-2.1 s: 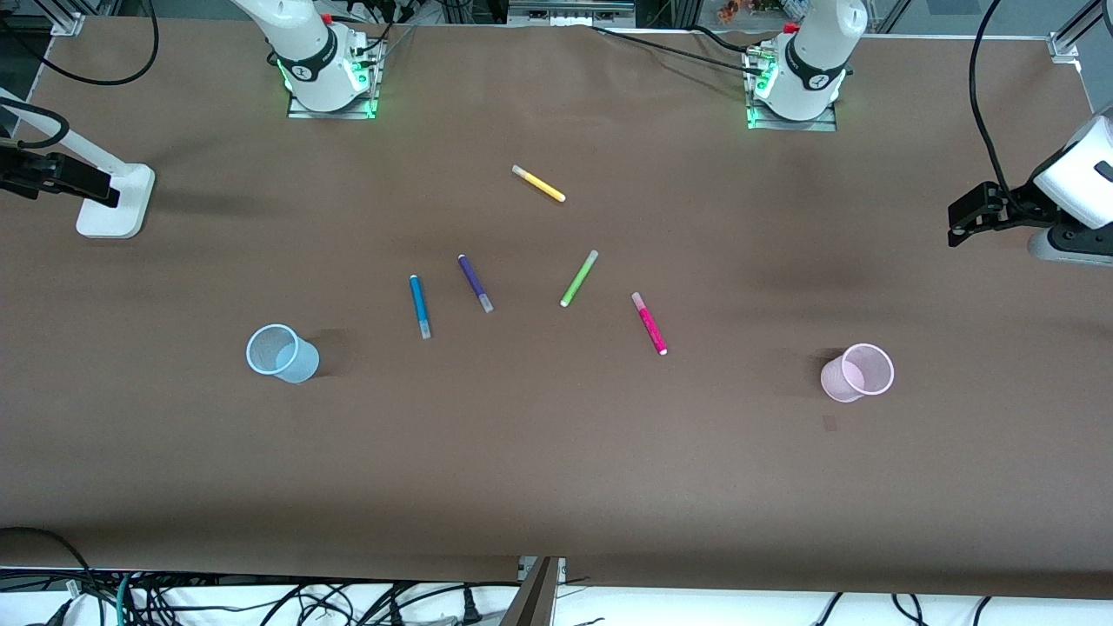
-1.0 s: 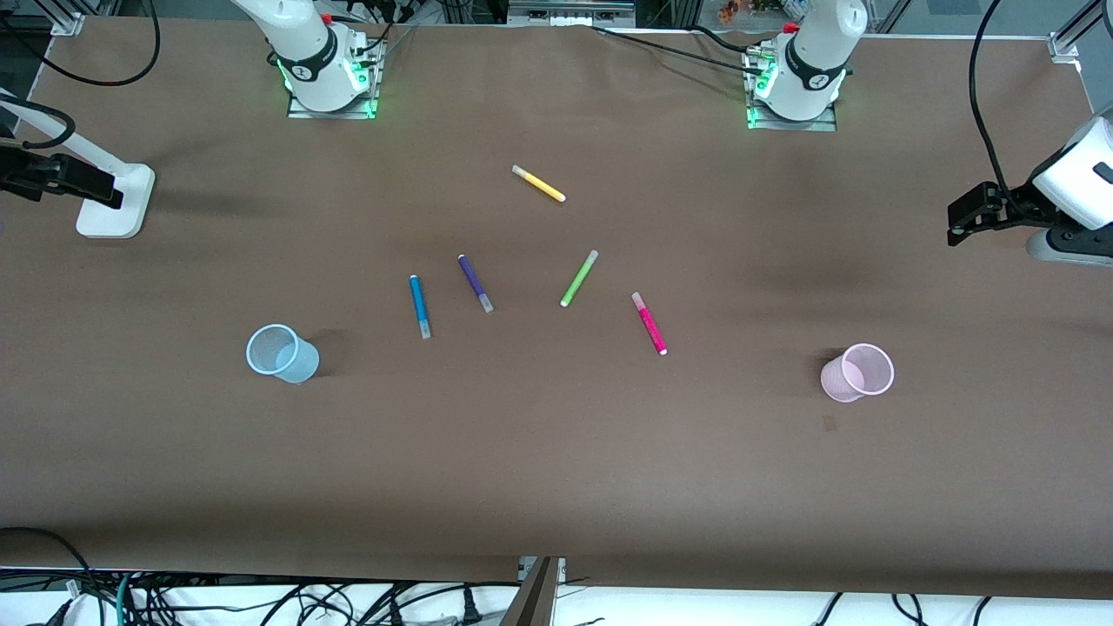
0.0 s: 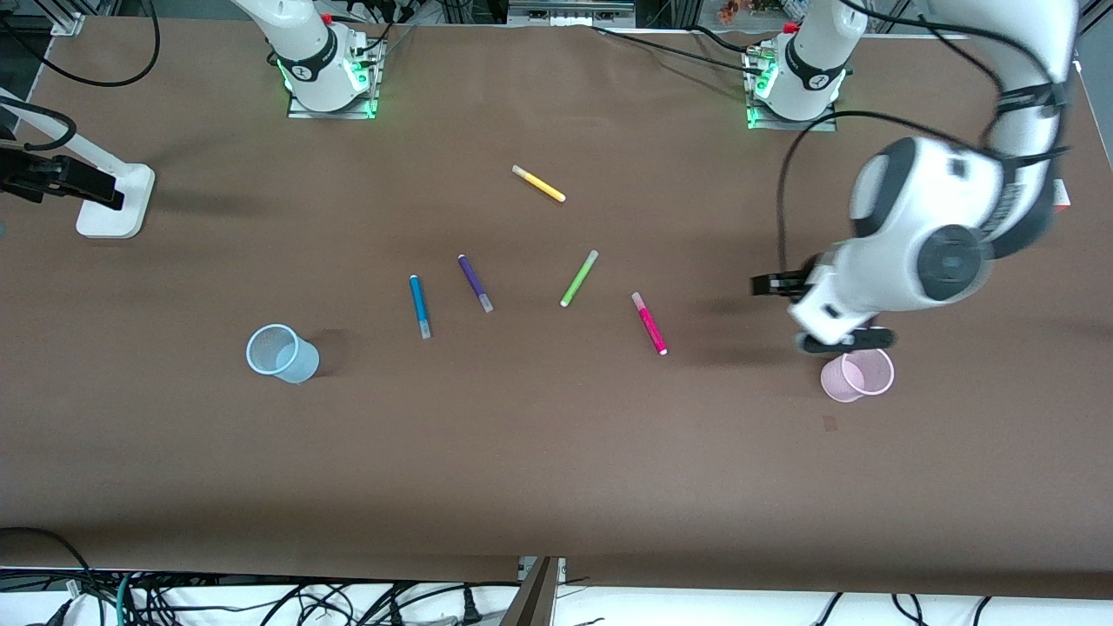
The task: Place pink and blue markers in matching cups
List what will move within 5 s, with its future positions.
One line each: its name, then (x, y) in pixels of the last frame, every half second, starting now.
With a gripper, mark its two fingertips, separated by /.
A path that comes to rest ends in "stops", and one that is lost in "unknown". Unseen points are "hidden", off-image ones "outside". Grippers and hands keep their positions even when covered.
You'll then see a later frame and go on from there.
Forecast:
pink marker: (649, 323) (649, 323) (649, 323) (648, 325) (665, 326) (707, 328) hidden hidden hidden hidden hidden
robot's left gripper: (766, 288)/(820, 285) (660, 288)/(707, 279) (623, 306)/(663, 299) (634, 304)/(645, 302) (640, 301)/(649, 300) (697, 294)/(706, 294) (732, 289)/(742, 290) (768, 285)/(778, 286) (844, 294)/(855, 296) (908, 305)/(920, 307) (913, 323)/(922, 328)
robot's right gripper: (43, 195)/(117, 203) (185, 246)/(252, 240) (290, 301)/(348, 289) (314, 326)/(369, 313) (365, 343)/(413, 329) (391, 336)/(437, 325) (398, 330)/(442, 320) (404, 332)/(439, 323) (413, 331)/(432, 326) (420, 332)/(427, 330) (412, 346)/(420, 342)

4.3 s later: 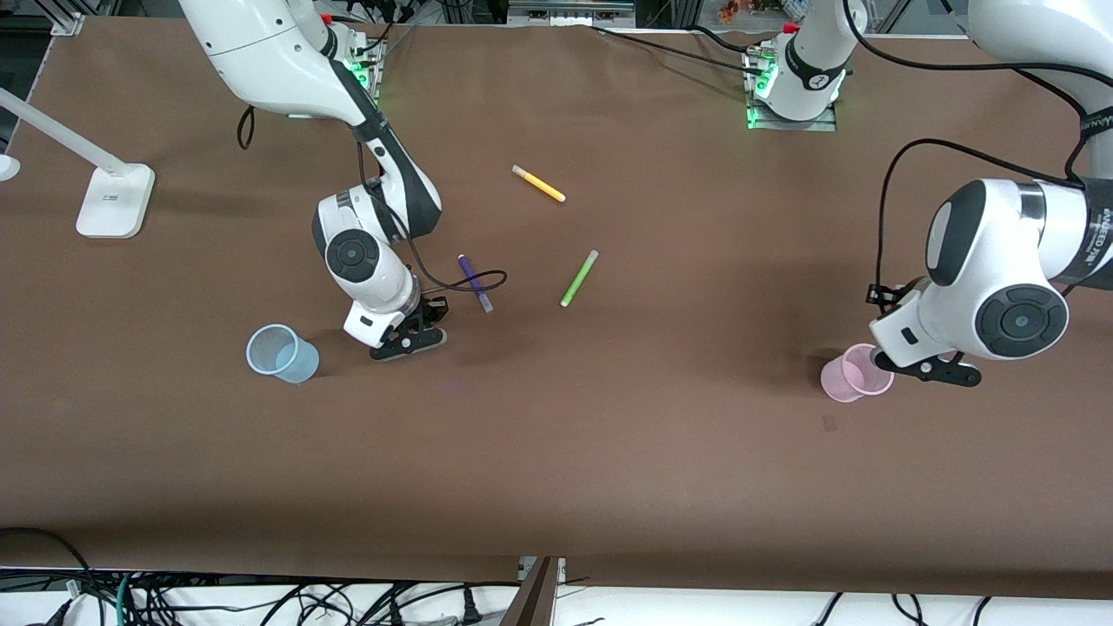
blue marker: hidden hidden hidden (333, 330) (302, 323) (291, 320) (285, 322) (280, 328) (277, 335) (279, 342) (281, 349)
robot's left gripper: (894, 298)/(905, 300) (918, 320)/(929, 324) (888, 327)/(898, 333) (875, 326)/(913, 349) (852, 328)/(912, 348) (863, 332)/(928, 342) (900, 325)/(969, 330) (901, 324)/(970, 330) (920, 320)/(992, 324) (952, 296)/(1030, 298) (955, 290)/(1034, 291)
robot's right gripper: (419, 330)/(427, 327) (419, 339)/(427, 336) (388, 345)/(396, 340) (333, 338)/(338, 330) (321, 332)/(323, 322) (307, 327)/(307, 318) (299, 325)/(299, 316) (291, 330)/(291, 321) (285, 334)/(285, 325) (282, 346)/(284, 330) (256, 376)/(264, 321)

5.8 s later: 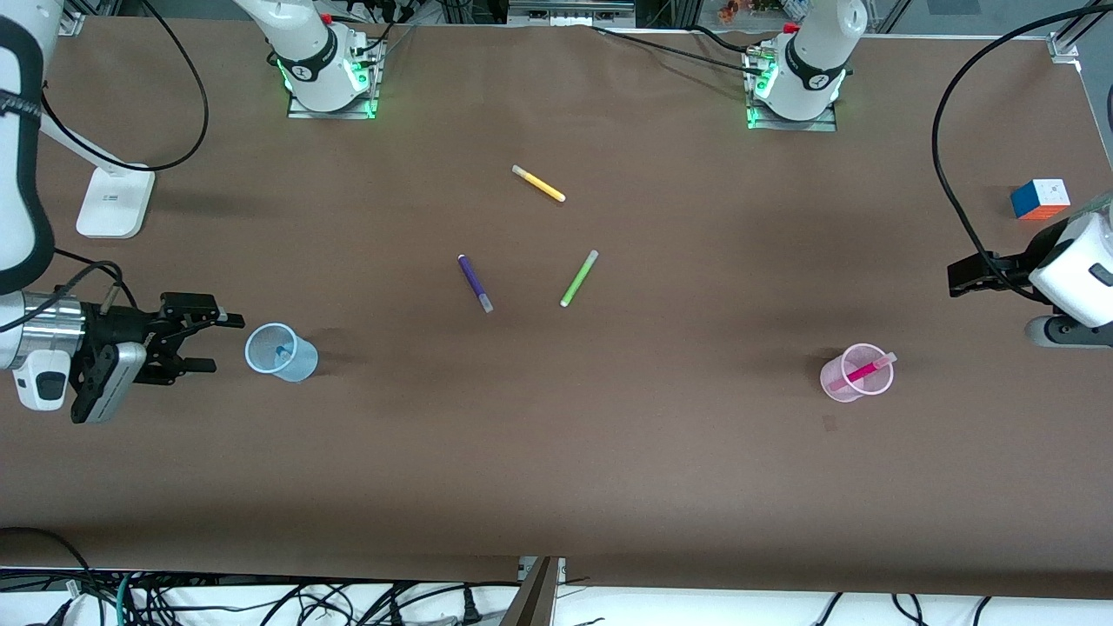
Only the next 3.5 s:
robot's left gripper: (955, 288)/(1032, 290) (978, 252)/(1058, 252) (950, 240)/(1024, 236) (917, 240)/(985, 232) (907, 238)/(975, 232) stops
robot's right gripper: (215, 364)/(242, 324) (198, 309)/(247, 292) (170, 232)/(228, 231) (98, 179)/(168, 182) (76, 156)/(148, 164) stops

